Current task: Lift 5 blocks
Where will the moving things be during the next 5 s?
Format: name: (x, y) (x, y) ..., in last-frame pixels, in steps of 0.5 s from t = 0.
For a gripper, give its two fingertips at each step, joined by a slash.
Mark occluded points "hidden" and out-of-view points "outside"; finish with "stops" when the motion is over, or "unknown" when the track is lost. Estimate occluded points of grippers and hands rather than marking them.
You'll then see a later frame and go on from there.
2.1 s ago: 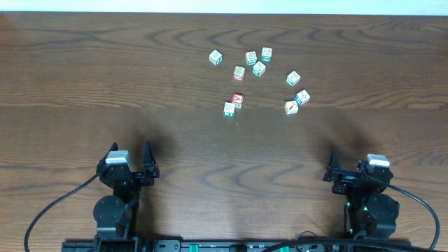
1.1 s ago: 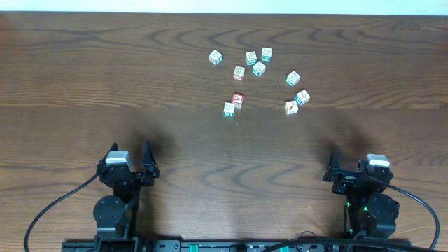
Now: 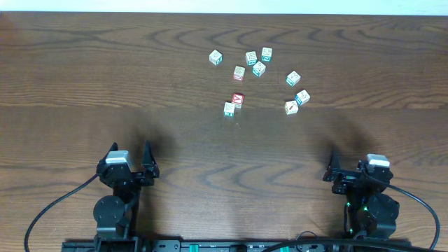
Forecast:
robot's left gripper: (116, 144)/(147, 142) (116, 144)/(147, 142) (116, 144)/(147, 142) (116, 144)/(147, 142) (116, 144)/(147, 142) (117, 144)/(147, 142) (117, 144)/(147, 142) (125, 147)/(153, 145) (151, 124)/(177, 125) (178, 118)/(201, 126) (180, 126)/(203, 133)
robot's right gripper: (334, 150)/(372, 155) (325, 152)/(363, 151) (319, 155)/(357, 150) (321, 152)/(359, 148) (320, 149)/(357, 144) (319, 123)/(354, 122) (302, 117)/(330, 113) (299, 105)/(329, 102) (304, 89)/(334, 92) (298, 91)/(325, 98) (283, 91)/(308, 94)

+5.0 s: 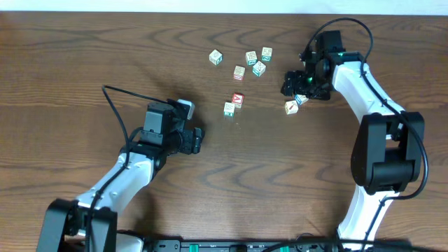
white block with blue side: (302, 97) (302, 97) (302, 97) (302, 97) hidden hidden (309, 104) (291, 138) (283, 160) hidden hidden
white block with hammer picture: (291, 107) (291, 107) (291, 107) (291, 108) (292, 109) (292, 111) (291, 116) (291, 116) hidden hidden hidden
robot's left gripper: (180, 126)/(203, 133) (181, 127)/(203, 134) (180, 127)/(202, 135) (179, 126)/(201, 132) (189, 116)/(211, 123) (212, 109)/(233, 118) (218, 104)/(235, 114) (219, 106)/(235, 115) (224, 106)/(231, 111) (222, 112)/(230, 116) (236, 130)/(243, 134)
robot's right gripper: (283, 91)/(308, 94) (290, 100)/(310, 101) (290, 97)/(309, 98) (292, 98)/(303, 100) (294, 97)/(301, 98) (295, 103)/(302, 104) (305, 105)/(312, 106) (281, 142)/(288, 142) (275, 164)/(282, 164) (268, 150)/(275, 150) (268, 149)/(275, 149)

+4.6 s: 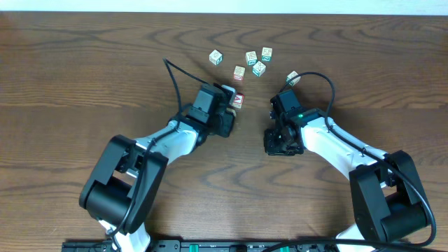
white block with green side: (230, 114) hidden hidden hidden hidden hidden hidden hidden hidden (253, 151) (253, 151)
robot's left gripper: (225, 116)/(233, 120) (234, 132)/(242, 136) (234, 131)/(241, 135) (234, 132)/(241, 136) (232, 138)/(240, 141) (247, 153)/(256, 155) (248, 150)/(262, 153) (249, 147)/(265, 151) (226, 122)/(251, 128) (192, 113)/(218, 116) (181, 117)/(207, 120)
robot's right gripper: (268, 149)/(275, 150) (265, 149)/(277, 150) (264, 156)/(285, 156) (284, 123)/(304, 125) (313, 113)/(328, 116) (311, 115)/(321, 116) (314, 110)/(314, 110) (308, 111)/(308, 111) (308, 108)/(308, 108) (303, 99)/(303, 99) (294, 105)/(294, 105)

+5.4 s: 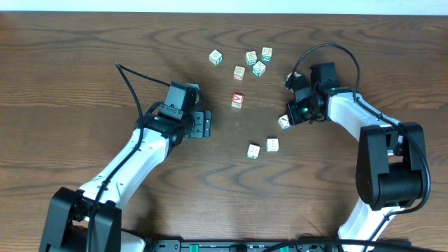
white block with hammer picture: (285, 122) (279, 127) (279, 127) (279, 127) (279, 128) (279, 130) (279, 134) (279, 138) stops
robot's left gripper: (180, 118)/(206, 121) (179, 120)/(205, 124) (179, 119)/(205, 123) (180, 116)/(206, 120) (180, 110)/(206, 114) (185, 109)/(210, 113) (187, 102)/(212, 107) (189, 101)/(214, 105) (191, 101)/(215, 106) (201, 100)/(228, 110) (223, 99)/(247, 112)
robot's right gripper: (286, 113)/(286, 113) (284, 123)/(284, 123) (280, 100)/(280, 100) (273, 111)/(273, 111) (283, 122)/(283, 122) (277, 115)/(277, 115) (280, 125)/(280, 125) (283, 133)/(283, 133) (287, 131)/(287, 131) (310, 113)/(323, 116) (310, 113)/(324, 117)

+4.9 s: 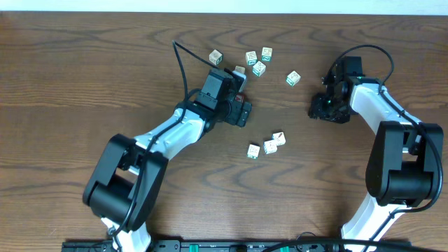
robot's left gripper: (224, 97)/(248, 109) (228, 98)/(247, 108) (232, 100)/(239, 104) (224, 106)/(231, 109) (228, 131)/(237, 134) (225, 141)/(233, 143) (232, 150)/(240, 152) (228, 155)/(246, 160) (222, 161)/(241, 166) (242, 171)/(243, 172) (252, 162)/(255, 163)

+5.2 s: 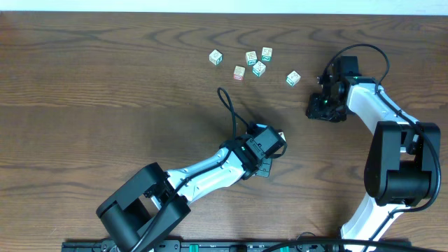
robot's left gripper: (256, 159)/(258, 160) (256, 158)/(259, 158) (257, 154)/(260, 155) (257, 154)/(259, 155) (248, 168)/(250, 168) (239, 158)/(240, 158) (238, 153)/(240, 154) (230, 156)/(231, 157) (197, 127)/(199, 127) (186, 121)/(187, 121) (186, 121)/(187, 121)
robot's right gripper: (307, 113)/(319, 115) (307, 113)/(319, 115) (307, 113)/(319, 115) (307, 113)/(319, 115) (307, 113)/(319, 115) (307, 113)/(319, 115) (307, 113)/(319, 115) (312, 117)/(312, 117) (285, 118)/(285, 118) (273, 125)/(273, 125) (274, 132)/(274, 132)

